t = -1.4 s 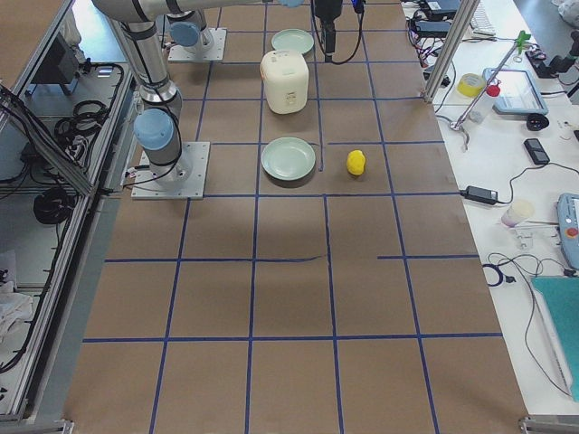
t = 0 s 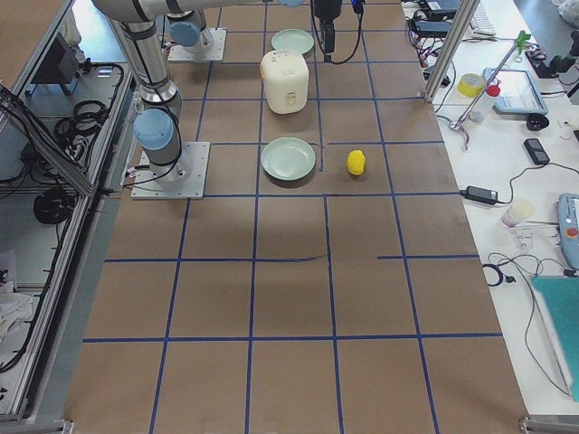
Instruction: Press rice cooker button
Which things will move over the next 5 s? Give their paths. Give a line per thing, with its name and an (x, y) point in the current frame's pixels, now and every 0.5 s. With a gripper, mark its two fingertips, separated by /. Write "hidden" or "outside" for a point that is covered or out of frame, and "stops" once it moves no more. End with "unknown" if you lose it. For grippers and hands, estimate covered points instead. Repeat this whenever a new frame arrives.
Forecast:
cream rice cooker lid: (284, 65) (284, 65) (284, 65) (284, 65) (284, 65) (284, 65) (284, 65) (283, 59) (281, 43) (279, 34) (279, 33)
black robot gripper: (327, 61)/(328, 61) (320, 60)/(322, 60) (314, 60)/(316, 60) (308, 60)/(310, 60) (300, 65)/(302, 65) (292, 70)/(294, 70) (288, 73)/(290, 73) (294, 69)/(296, 69) (312, 62)/(314, 62) (329, 62)/(330, 62) (332, 63)/(334, 63)

